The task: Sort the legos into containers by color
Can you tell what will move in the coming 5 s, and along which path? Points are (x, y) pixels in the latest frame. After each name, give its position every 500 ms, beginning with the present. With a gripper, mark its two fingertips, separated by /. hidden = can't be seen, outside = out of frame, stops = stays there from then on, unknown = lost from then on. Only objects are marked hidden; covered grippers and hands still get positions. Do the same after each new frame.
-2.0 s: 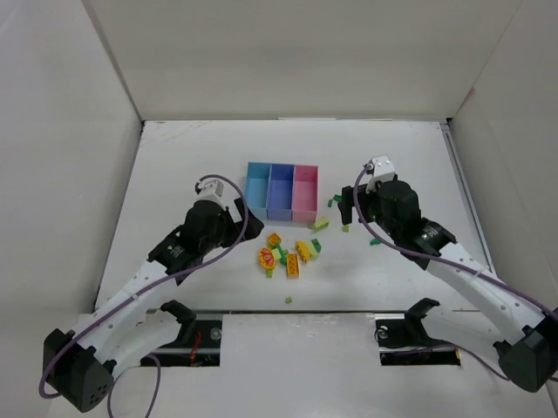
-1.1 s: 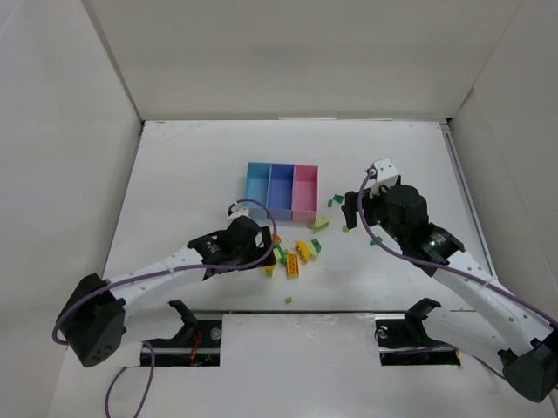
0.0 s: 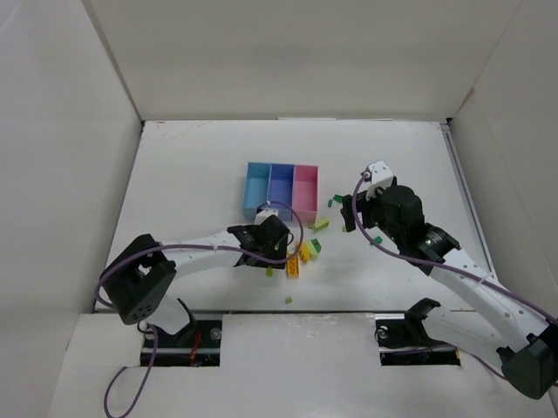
square light green lego: hidden hidden hidden hidden hidden hidden hidden (292, 220) (286, 217) (279, 213) (280, 216)
long dark green lego: hidden hidden hidden (306, 237) (307, 236) (308, 234) (309, 233) (321, 221) (318, 206) (309, 190) (303, 198)
robot's left gripper: (252, 259)/(278, 262) (260, 259)/(276, 262) (275, 244)/(291, 252) (284, 232)/(298, 245) (284, 229)/(297, 242) (285, 225)/(299, 239) (284, 223)/(298, 236) (281, 219)/(296, 231) (266, 213)/(283, 221) (262, 218)/(280, 224) (262, 222)/(280, 228)
robot's right gripper: (341, 209)/(370, 196) (341, 209)/(370, 196) (330, 217)/(354, 200) (311, 233)/(324, 219) (303, 230)/(314, 218) (300, 229)/(308, 219) (300, 228)/(305, 221) (313, 218)/(316, 213) (324, 205)/(329, 200) (301, 184)/(309, 181) (293, 185)/(308, 180)

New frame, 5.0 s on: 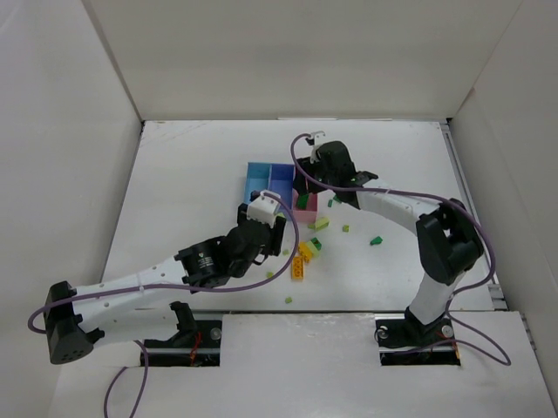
square light green lego: (280, 216) (291, 224) (300, 228) (307, 225) (310, 224) (316, 218) (339, 192) (308, 191) hidden hidden (284, 185)
robot's left gripper: (263, 222)/(280, 228) (273, 222)/(288, 233) (282, 221)/(295, 236) (285, 216)/(298, 229) (281, 214)/(295, 227) (281, 211)/(296, 224) (266, 204)/(283, 212) (220, 183)/(236, 177) (220, 188)/(236, 181) (227, 188)/(242, 181) (244, 176)/(258, 170)
robot's right gripper: (293, 185)/(308, 180) (303, 195)/(316, 179) (301, 216)/(308, 202) (300, 219)/(308, 210) (294, 219)/(299, 215) (297, 216)/(300, 212) (342, 187)/(348, 185) (294, 184)/(301, 180) (279, 185)/(287, 181) (279, 185)/(297, 175) (320, 207)/(342, 197)

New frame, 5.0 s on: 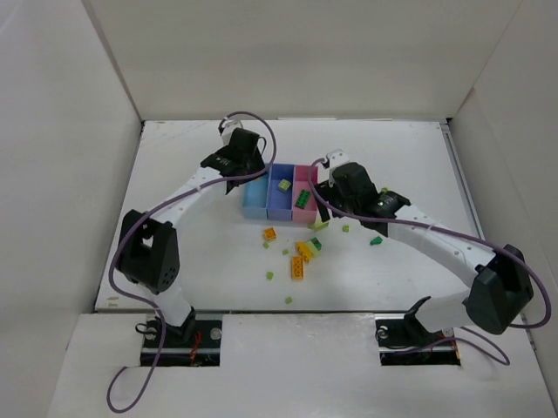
round orange lego with red pattern: hidden (257, 179) (258, 183) (259, 188) stops
yellow lego with black stripes: (304, 252) (304, 252) (304, 252) (304, 252) (304, 252) hidden hidden hidden hidden (308, 233) (305, 241)
wide light green lego: (312, 249) (312, 249) (312, 249) (312, 249) (312, 249) (312, 249) (312, 249) (312, 249) hidden (316, 230) (312, 239)
short dark green lego: (316, 244) (316, 244) (316, 244) (316, 244) (316, 244) (317, 244) (317, 246) (317, 246) hidden (321, 226) (318, 235)
robot's left gripper: (244, 176)/(259, 170) (246, 181)/(261, 176) (244, 183)/(267, 176) (263, 195)/(294, 200) (291, 231)/(314, 253) (296, 243)/(317, 265) (294, 244)/(315, 265) (299, 247)/(314, 263) (301, 245)/(314, 259) (300, 226)/(311, 245) (298, 231)/(308, 251)
robot's right gripper: (320, 207)/(342, 197) (334, 212)/(358, 204) (341, 214)/(366, 207) (343, 223)/(368, 215) (344, 228)/(368, 220) (345, 233)/(369, 225) (346, 233)/(369, 224) (346, 233)/(370, 225) (347, 233)/(371, 225) (336, 227)/(354, 214) (322, 229)/(331, 216)

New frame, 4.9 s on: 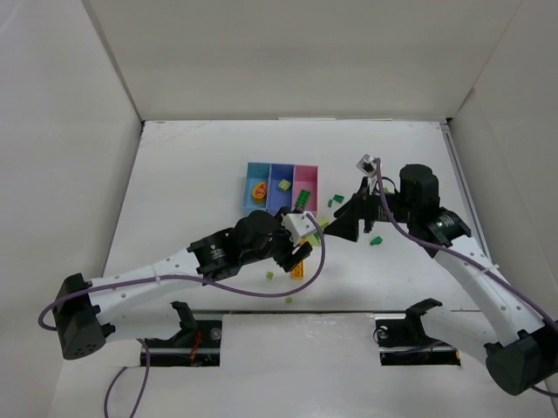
yellow lego with black stripes: (304, 241) (306, 242) (306, 241) (301, 243) hidden hidden (242, 156) (248, 158) (254, 159) (260, 169) (276, 181)
wide light green lego: (312, 239) (314, 239) (314, 239) (309, 241) (284, 222) hidden (250, 152) (257, 155) (264, 158) (268, 167) (282, 177)
short dark green lego: (317, 235) (319, 236) (319, 235) (333, 206) (317, 185) hidden hidden hidden hidden (310, 204) (310, 204)
robot's left gripper: (298, 232)/(308, 251) (299, 232)/(310, 251) (297, 229)/(308, 248) (294, 232)/(306, 251) (272, 223)/(290, 234) (254, 217)/(275, 222) (232, 161)/(252, 164) (243, 139)/(260, 149) (249, 156)/(263, 168) (253, 163)/(265, 178) (269, 168)/(278, 187)
robot's right gripper: (324, 229)/(332, 214) (316, 231)/(324, 221) (315, 231)/(317, 226) (333, 212)/(335, 209) (326, 188)/(332, 186) (312, 184)/(320, 181) (302, 176)/(311, 172) (306, 178)/(314, 174) (299, 188)/(309, 182) (297, 177)/(312, 168) (288, 179)/(291, 170)

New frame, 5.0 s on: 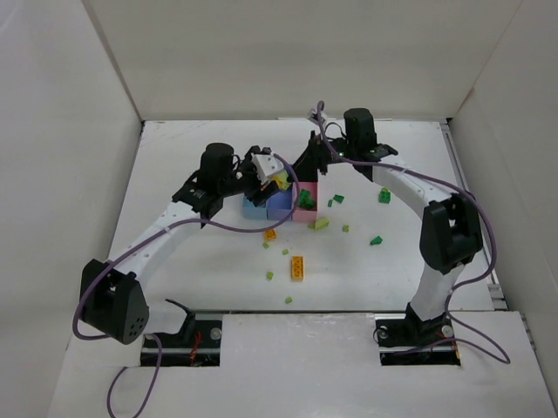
yellow lego with black stripes: (276, 181) (284, 183) (281, 180) (264, 173) (246, 157) (240, 146) hidden hidden (258, 179) stops
wide light green lego: (282, 178) (292, 179) (299, 175) (307, 167) (296, 167) (286, 176) (282, 180) stops
robot's left gripper: (270, 169)/(279, 188) (277, 169)/(286, 188) (277, 168)/(287, 187) (256, 163)/(269, 179) (232, 148)/(248, 154) (235, 150)/(251, 155) (236, 153)/(252, 156) (244, 163)/(261, 163) (248, 167)/(269, 166) (247, 174)/(276, 174) (220, 191)/(250, 182)
robot's right gripper: (288, 179)/(290, 170) (287, 176)/(287, 171) (287, 175)/(287, 171) (310, 158)/(312, 156) (275, 157)/(282, 154) (283, 171)/(293, 167) (281, 174)/(294, 167) (333, 161)/(351, 158) (339, 174)/(358, 172) (351, 180)/(371, 177) (304, 235)/(323, 220)

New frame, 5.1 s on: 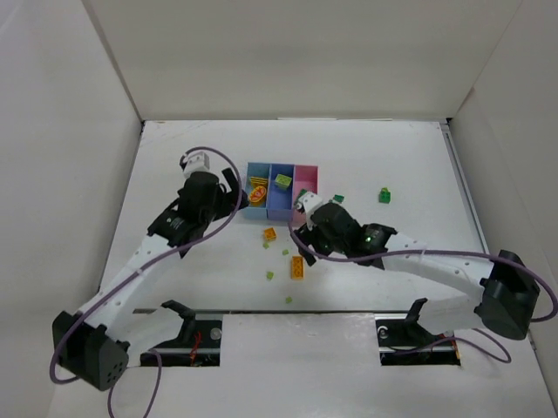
long orange lego: (297, 267) (297, 267) hidden hidden hidden hidden (257, 187) stops
robot's left gripper: (215, 205)/(245, 194) (207, 227)/(235, 212) (208, 228)/(236, 213) (210, 231)/(237, 216) (211, 234)/(237, 218) (211, 235)/(238, 219) (217, 235)/(244, 221) (248, 240)/(278, 234) (255, 236)/(283, 232) (262, 235)/(279, 233) (265, 236)/(275, 235)
robot's right gripper: (300, 250)/(318, 234) (292, 276)/(311, 264) (298, 270)/(306, 266) (263, 206)/(272, 199) (251, 183)/(258, 177) (249, 188)/(260, 180) (259, 191)/(277, 179) (313, 186)/(336, 178) (324, 193)/(347, 187) (324, 193)/(348, 187) (328, 194)/(352, 189)

